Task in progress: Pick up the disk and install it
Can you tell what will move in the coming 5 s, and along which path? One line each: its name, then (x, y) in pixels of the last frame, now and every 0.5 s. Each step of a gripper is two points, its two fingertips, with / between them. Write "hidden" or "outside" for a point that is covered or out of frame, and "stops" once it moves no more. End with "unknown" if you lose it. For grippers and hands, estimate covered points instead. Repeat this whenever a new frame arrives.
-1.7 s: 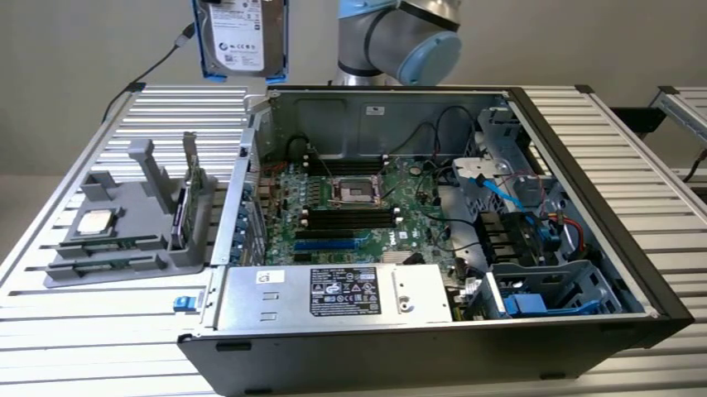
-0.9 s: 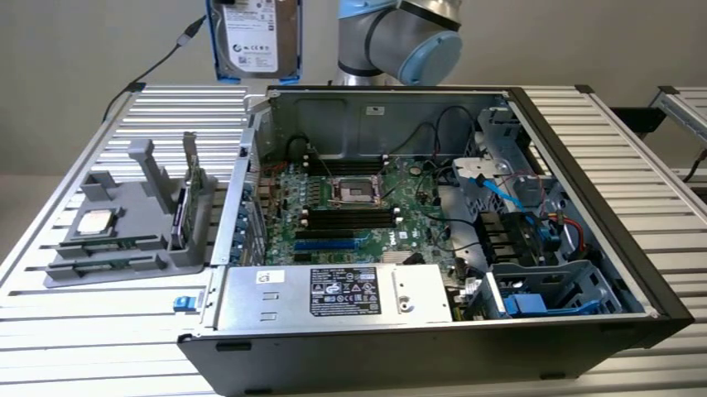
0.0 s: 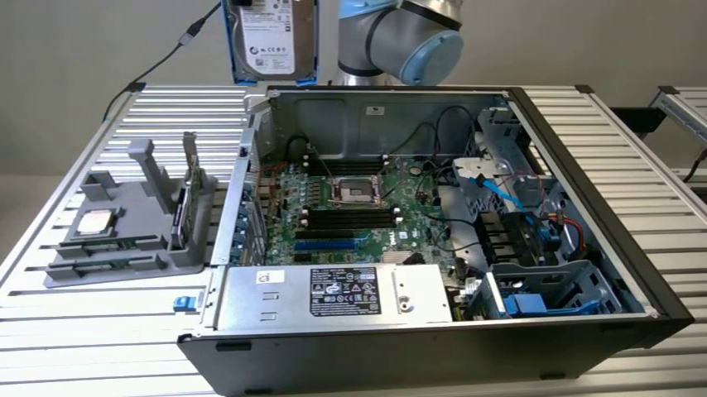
hard disk in blue caddy: (272, 31) (281, 32) (293, 34) (306, 36) (320, 38) (336, 41) (353, 44) (371, 48) (388, 51) (405, 54) (422, 58)
gripper: outside/(241, 4) outside/(251, 5) (262, 0)/(261, 6) (275, 2)/(275, 8) (289, 6)/(290, 12) (304, 10)/(305, 16) (320, 14)/(322, 20) (337, 17)/(340, 24) (355, 21)/(359, 28) (371, 25)/(376, 33) (387, 30)/(392, 37)

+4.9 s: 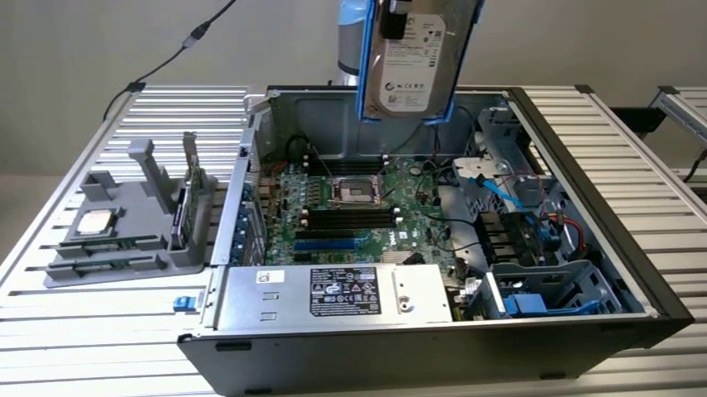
hard disk in blue caddy: (419, 57) (436, 61) (452, 64) (468, 68) (483, 72) (498, 76) (512, 81) (525, 86) (538, 92) (551, 98) (563, 104)
gripper: (383, 29)/(388, 37) (400, 32)/(406, 40) (418, 36)/(425, 44) (435, 39)/(443, 47) (448, 42)/(457, 51) (461, 47)/(471, 57) (474, 52)/(485, 62) (486, 58)/(498, 69) (494, 64)/(507, 75) (507, 70)/(521, 82) (522, 77)/(537, 90)

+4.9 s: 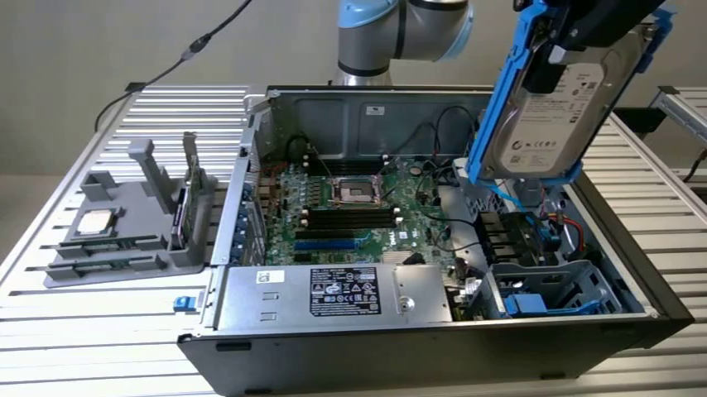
hard disk in blue caddy: (561, 103) (572, 112) (583, 121) (593, 130) (599, 141) (604, 152) (610, 163) (614, 174) (612, 184) (608, 194) (603, 202)
gripper: (520, 76)/(534, 88) (531, 84)/(547, 97) (542, 93)/(559, 108) (554, 103)/(572, 118) (565, 111)/(585, 127) (580, 120)/(601, 137) (585, 133)/(607, 152) (586, 146)/(607, 165) (584, 157)/(605, 177) (581, 166)/(600, 186) (576, 175)/(595, 195)

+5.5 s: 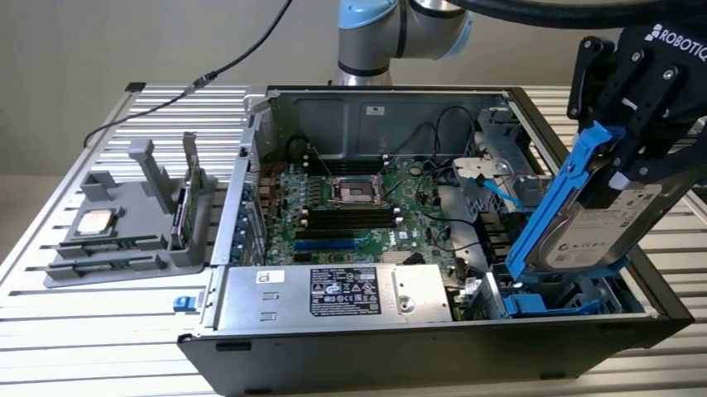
hard disk in blue caddy: (599, 210) (597, 212) (594, 215) (592, 218) (589, 220) (587, 223) stops
gripper: (573, 182)/(591, 202) (572, 185)/(589, 204) (569, 188)/(586, 207) (566, 192)/(583, 212) (564, 195)/(580, 215) (562, 197)/(577, 217) stops

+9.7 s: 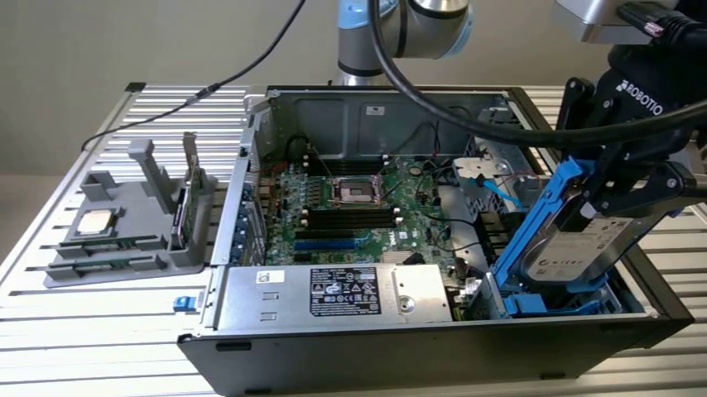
hard disk in blue caddy: (578, 229) (577, 230) (577, 230) (577, 230) (576, 231) (576, 232) (576, 232) (575, 232) (574, 232) (574, 232) (563, 256)

